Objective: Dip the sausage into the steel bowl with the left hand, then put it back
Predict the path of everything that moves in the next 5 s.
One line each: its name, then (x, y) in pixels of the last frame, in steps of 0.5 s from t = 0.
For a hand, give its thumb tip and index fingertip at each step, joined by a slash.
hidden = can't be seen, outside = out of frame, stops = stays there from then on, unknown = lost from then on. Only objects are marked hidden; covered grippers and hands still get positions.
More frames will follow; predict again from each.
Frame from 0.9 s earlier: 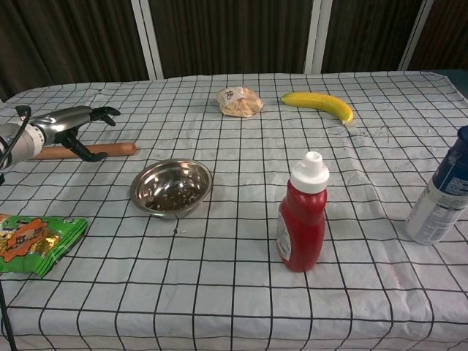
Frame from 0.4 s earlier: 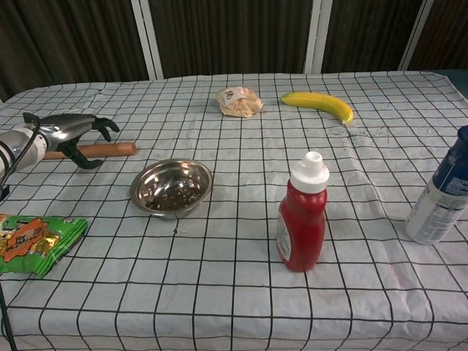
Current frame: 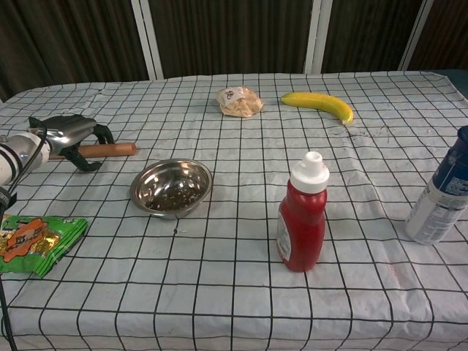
orange-brown sausage: (80, 151) (76, 155) (97, 116) (83, 110) (53, 118) (33, 123) (33, 111) (26, 111) (24, 104) (37, 87) (98, 74)
left five-fingered robot hand: (102, 164)/(112, 146) (100, 160)/(104, 147) (114, 112)/(114, 93) (91, 99)/(81, 79) (53, 104)/(56, 90) (36, 105)/(51, 99) (47, 88)/(54, 83) (44, 77)/(49, 73) (38, 79)/(41, 74) (45, 58)/(43, 44) (107, 47)/(112, 30)

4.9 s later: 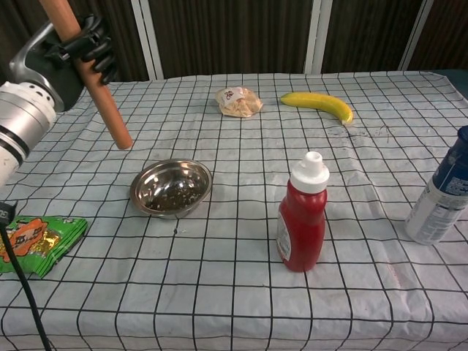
orange-brown sausage: (88, 69) (140, 97) (150, 126) (150, 122) (155, 129) (154, 114) (70, 69) (38, 122) (44, 171) (61, 185) (83, 164)
left five-fingered robot hand: (95, 39)/(100, 22) (156, 81)/(161, 63) (168, 119)/(175, 97) (166, 112)/(174, 92) (172, 121)/(180, 101) (170, 106)/(178, 85) (92, 75)/(101, 48) (59, 142)/(68, 123) (66, 193)/(82, 156) (75, 205)/(95, 152) (54, 196)/(77, 137)

